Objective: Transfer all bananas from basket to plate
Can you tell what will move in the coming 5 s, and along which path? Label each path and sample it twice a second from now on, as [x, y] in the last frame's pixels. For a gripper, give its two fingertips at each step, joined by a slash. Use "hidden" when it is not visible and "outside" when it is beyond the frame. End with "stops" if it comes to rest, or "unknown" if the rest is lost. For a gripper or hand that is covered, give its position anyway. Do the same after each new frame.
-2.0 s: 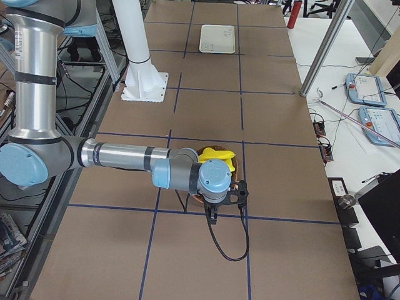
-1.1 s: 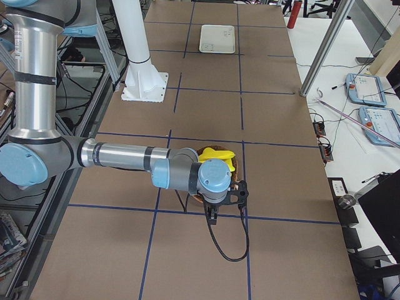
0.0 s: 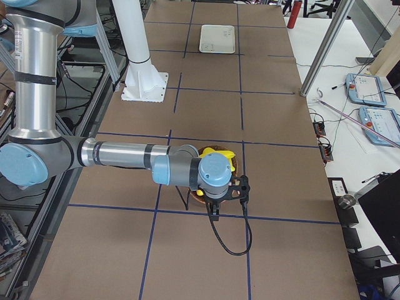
short yellow banana: hidden hidden hidden [211, 178] [211, 178] [211, 178] [211, 178] [211, 178] [212, 178] [216, 170] [220, 163]
robot's right gripper: [216, 189]/[215, 212] [221, 181]/[222, 204] [222, 172]/[223, 194] [215, 158]/[216, 178] [208, 162]/[208, 181] [206, 167]/[206, 186] [203, 170]/[203, 189] [202, 172]/[202, 190] [201, 175]/[201, 186] [202, 171]/[203, 180] [202, 172]/[203, 181]

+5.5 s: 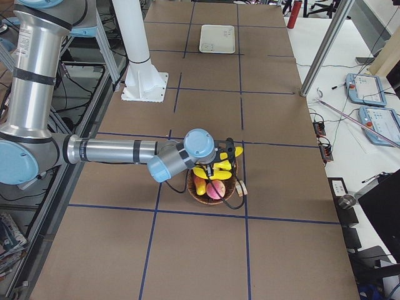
short yellow banana: [224, 155] [225, 119] [227, 83] [225, 64] [223, 58] [222, 56] [222, 55] [221, 55] [221, 54] [224, 48] [227, 41]
robot's left gripper: outside outside [241, 11]/[242, 12] [240, 24]/[243, 23] [232, 41]/[238, 37] [225, 50]/[231, 44] [220, 56]/[226, 51] [219, 59]/[223, 56] [220, 59]/[222, 57] [221, 58]/[223, 56] [229, 46]/[231, 45]
robot's right gripper: [220, 135]/[221, 144] [226, 99]/[228, 107] [220, 79]/[221, 86] [213, 63]/[214, 69] [211, 58]/[211, 64] [210, 56]/[210, 62] [210, 54]/[210, 60] [210, 53]/[210, 59] [210, 52]/[209, 60] [208, 46]/[208, 60] [208, 48]/[208, 62]

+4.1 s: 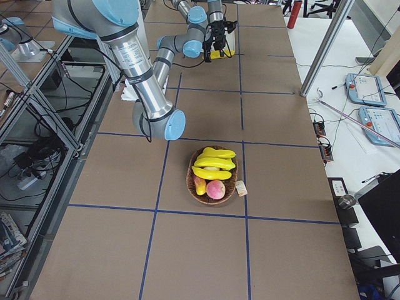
short yellow banana: [221, 54] [224, 47] [228, 39] [226, 34] [221, 29] stops
robot's left gripper: [220, 58]/[222, 57] [223, 56]/[225, 55] [229, 43]/[231, 43] [221, 32]/[222, 33] [218, 28]/[219, 29] [217, 29]/[218, 30] [218, 26]/[219, 30] [222, 19]/[224, 22] [223, 16]/[224, 19] stops
robot's right gripper: [209, 50]/[209, 61] [208, 46]/[208, 60] [209, 49]/[208, 63] [210, 51]/[210, 66] [211, 54]/[210, 68] [211, 55]/[210, 69] [213, 55]/[212, 70] [216, 71]/[216, 85] [214, 94]/[216, 108] [213, 111]/[215, 125] [213, 126]/[216, 140]

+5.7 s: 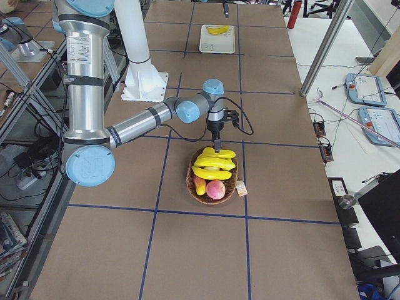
long yellow banana: [217, 154] [217, 154] [217, 154] [217, 154] [217, 154] [217, 147] [216, 138] [216, 130] [220, 94] [218, 75] [215, 62]
robot's left gripper: [225, 14]/[226, 17] [225, 14]/[226, 18] [225, 14]/[226, 18] [225, 14]/[226, 17] [225, 14]/[226, 17] [225, 14]/[226, 17] [225, 14]/[227, 17] [226, 15]/[227, 17] [232, 16]/[234, 18] [237, 24]/[242, 24] [232, 38]/[238, 35]
robot's right gripper: [214, 138]/[217, 151] [213, 143]/[215, 153] [212, 146]/[214, 155] [211, 147]/[213, 156] [211, 149]/[213, 158] [211, 151]/[213, 157] [211, 149]/[212, 154] [213, 123]/[215, 129] [218, 89]/[220, 95] [214, 70]/[214, 76] [212, 60]/[212, 67]

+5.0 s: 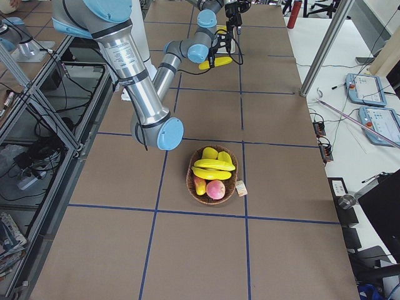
long yellow banana: [216, 62] [213, 60] [211, 58] [208, 56] [208, 56] [209, 56] [211, 56] [216, 51] [219, 45] [219, 41] [219, 36]
robot's left gripper: [232, 37]/[239, 34] [226, 45]/[232, 40] [219, 51]/[224, 46] [212, 58]/[218, 52] [212, 60]/[215, 57] [213, 60]/[215, 58] [216, 59]/[218, 58] [224, 54]/[226, 53] [223, 43]/[225, 45] [223, 34]/[225, 36] [223, 32]/[225, 34]
robot's right gripper: [212, 61]/[212, 67] [208, 58]/[209, 64] [206, 56]/[206, 62] [205, 54]/[205, 60] [204, 54]/[205, 60] [204, 51]/[205, 60] [202, 43]/[203, 58] [201, 44]/[202, 59] [204, 54]/[205, 69] [206, 58]/[207, 73] [207, 59]/[207, 74]

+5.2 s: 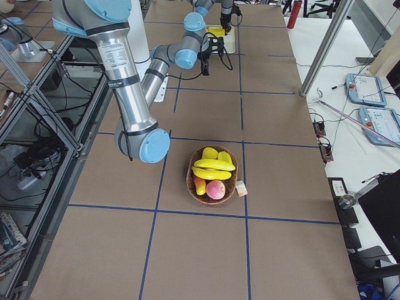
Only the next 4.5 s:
robot's left gripper: [223, 32]/[225, 35] [223, 32]/[225, 35] [225, 26]/[228, 33] [227, 21]/[229, 27] [227, 19]/[228, 24] stops
robot's right gripper: [207, 59]/[207, 74] [207, 59]/[207, 74] [209, 64]/[209, 79] [210, 86]/[211, 101] [202, 111]/[203, 127] [205, 130]/[205, 147] [206, 143]/[205, 161] [206, 149]/[205, 164] [207, 152]/[205, 165] [206, 153]/[205, 166]

